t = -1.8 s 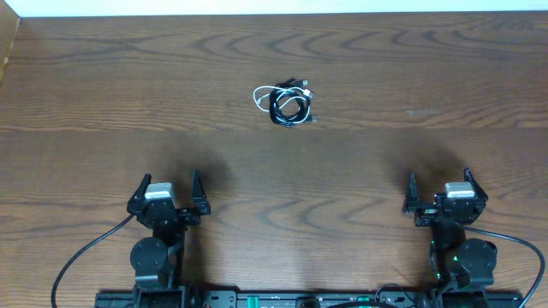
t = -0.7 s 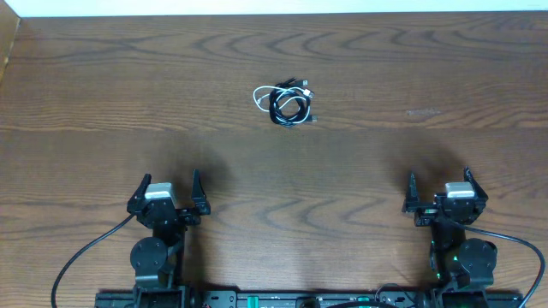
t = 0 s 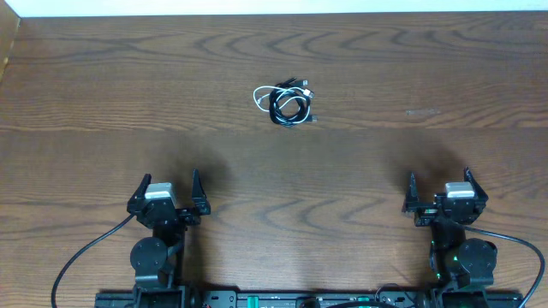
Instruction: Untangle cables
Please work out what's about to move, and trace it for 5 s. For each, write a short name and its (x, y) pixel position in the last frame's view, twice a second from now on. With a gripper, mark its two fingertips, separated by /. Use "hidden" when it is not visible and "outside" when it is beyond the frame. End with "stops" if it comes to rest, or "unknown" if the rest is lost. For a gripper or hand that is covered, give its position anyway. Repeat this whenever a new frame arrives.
robot's left gripper: (150, 175)/(195, 172) (150, 175)/(195, 172) (153, 179)/(196, 174) (152, 170)/(195, 164) (162, 194)/(205, 185) (168, 188)/(210, 179) (168, 187)/(210, 178) (168, 187)/(210, 178) (173, 186)/(214, 178) stops
robot's right gripper: (412, 173)/(463, 171) (412, 173)/(463, 171) (412, 174)/(461, 173) (413, 158)/(462, 157) (399, 133)/(446, 131) (383, 116)/(427, 109) (319, 97)/(356, 83) (292, 109)/(318, 106) (290, 109)/(313, 110) (304, 109)/(312, 111) (312, 116)/(312, 116)

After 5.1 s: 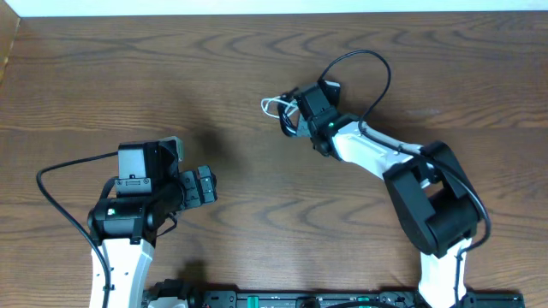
white cable: (288, 111) (305, 145) (300, 145) (287, 148) (273, 147) (258, 143) (254, 141) (274, 142) (293, 142) (335, 160) (330, 168)
long black cable: (297, 114) (308, 149) (301, 146) (288, 149) (274, 148) (261, 145) (259, 143) (280, 145) (302, 146) (325, 159) (317, 169)
short black cable: (299, 115) (309, 149) (303, 147) (290, 150) (274, 149) (258, 144) (255, 142) (280, 146) (305, 150) (339, 165) (333, 169)
robot's left gripper: (173, 185)/(214, 177) (198, 164)/(234, 159) (229, 170)/(262, 166) (251, 159)/(275, 153) (261, 147)/(269, 145) (251, 152)/(252, 151) (253, 130)/(254, 130) (270, 118)/(271, 117) (285, 114)/(285, 114) (270, 146)/(271, 146) (245, 148)/(249, 147)
robot's right gripper: (316, 123)/(316, 123) (314, 139)/(314, 139) (295, 130)/(295, 130) (280, 130)/(280, 130) (276, 133)/(276, 133) (331, 141)/(331, 141) (332, 131)/(352, 134) (296, 139)/(316, 137) (310, 140)/(310, 140) (390, 153)/(390, 153) (369, 134)/(369, 134)

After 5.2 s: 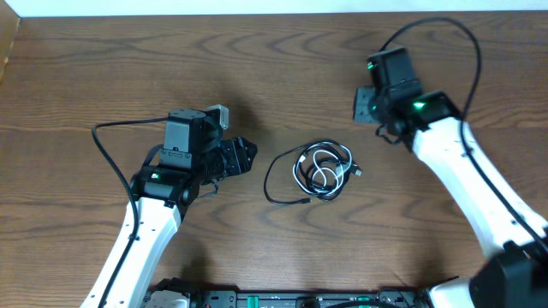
white cable: (323, 169) (323, 169) (323, 169) (325, 174) (326, 168) (324, 152) (318, 138) (305, 135) (324, 142) (321, 154) (323, 158)
long black cable: (312, 173) (312, 173) (312, 173) (314, 176) (318, 169) (321, 154) (321, 141) (308, 138) (307, 132) (309, 136) (311, 140)
short black cable: (327, 170) (327, 170) (327, 170) (329, 175) (330, 172) (328, 161) (333, 153) (350, 149) (332, 144) (322, 158) (323, 163)
robot's left gripper: (237, 151)/(256, 148) (267, 154)/(287, 154) (285, 166)/(307, 167) (306, 175)/(308, 175) (323, 139)/(325, 139) (340, 125)/(341, 126) (306, 122)/(307, 122) (228, 118)/(229, 118) (216, 130)/(239, 124) (266, 154)/(289, 152) (286, 143)/(308, 144)
robot's right gripper: (362, 101)/(376, 103) (350, 151)/(368, 151) (350, 157)/(369, 157) (350, 159)/(371, 159) (333, 153)/(360, 153) (320, 142)/(339, 142) (364, 142)/(364, 142) (398, 145)/(398, 145) (343, 142)/(343, 142) (328, 152)/(328, 152) (319, 152)/(319, 152)

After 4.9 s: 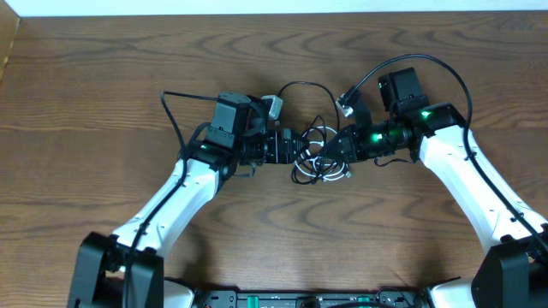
white cable: (322, 157) (326, 163) (313, 157) (297, 149) (296, 150) (296, 152) (297, 152) (342, 153) (388, 154) (379, 155) (357, 156)
long black cable: (310, 137) (317, 151) (306, 145) (289, 133) (281, 147) (273, 159) (266, 168) (259, 167) (195, 165) (194, 163) (209, 161)
short black cable: (321, 160) (328, 177) (322, 172) (313, 162) (310, 162) (307, 162) (307, 162) (374, 161) (414, 166) (398, 171) (367, 176)
robot's left gripper: (285, 143)/(308, 144) (298, 136)/(305, 137) (288, 124)/(289, 124) (262, 94)/(263, 95) (262, 111)/(263, 111) (244, 137)/(246, 137) (222, 156)/(224, 156) (168, 152)/(170, 151) (121, 129)/(122, 128) (218, 127)/(241, 124) (240, 140)/(264, 138)
robot's right gripper: (321, 153)/(321, 153) (316, 152)/(316, 152) (342, 153)/(361, 153) (340, 145)/(367, 144) (316, 153)/(341, 149) (320, 168)/(343, 163) (334, 168)/(334, 168) (410, 171)/(410, 171) (458, 180)/(458, 180) (367, 170)/(367, 170) (351, 191)/(351, 191)

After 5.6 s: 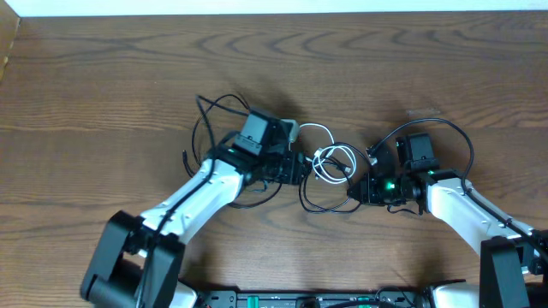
white cable: (330, 157) (329, 161) (330, 164) (332, 166) (312, 162) (271, 152) (245, 145) (280, 159) (316, 173) (315, 175) (297, 173)
long black cable: (227, 158) (227, 158) (227, 158) (227, 158) (228, 159) (234, 162) (241, 169) (249, 173) (257, 177) stops
short black cable: (330, 182) (327, 188) (325, 191) (326, 191) (333, 190) (351, 177) (360, 150) (358, 154) (355, 158) (351, 158) (367, 153)
robot's left gripper: (290, 167)/(311, 171) (300, 169)/(320, 169) (308, 173)/(326, 172) (324, 181)/(335, 181) (296, 166)/(298, 166) (202, 122)/(204, 122) (237, 133)/(238, 133) (297, 149)/(298, 149) (313, 157)/(314, 158) (318, 161)/(319, 161) (281, 165)/(282, 165)
robot's right gripper: (348, 193)/(348, 193) (337, 198)/(337, 198) (337, 199)/(337, 199) (336, 199)/(336, 199) (365, 204)/(365, 204) (411, 193)/(411, 193) (408, 186)/(408, 186) (364, 133)/(388, 137) (313, 128)/(334, 132) (309, 135)/(310, 135) (333, 134)/(333, 134)

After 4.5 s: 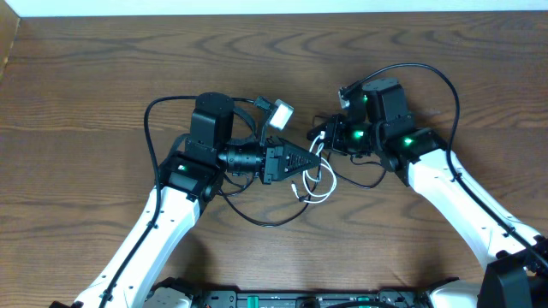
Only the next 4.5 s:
white cable: (315, 175) (297, 173) (283, 170) (290, 168) (297, 168) (301, 175) (316, 174) (390, 167) (463, 160) (522, 154)
short black cable: (351, 158) (367, 153) (394, 151) (467, 164) (525, 174) stops
robot's left gripper: (318, 161)/(319, 161) (281, 165)/(282, 165) (260, 160)/(262, 160) (261, 159)/(263, 159) (297, 148)/(316, 156) (245, 169)/(272, 172) (211, 173)/(240, 168) stops
robot's right gripper: (309, 135)/(310, 135) (333, 134)/(333, 134) (461, 97)/(461, 97) outside (490, 94)/(527, 111) (374, 142)/(404, 141) (301, 175)/(324, 175) (318, 173)/(318, 173) (471, 87)/(471, 87) outside

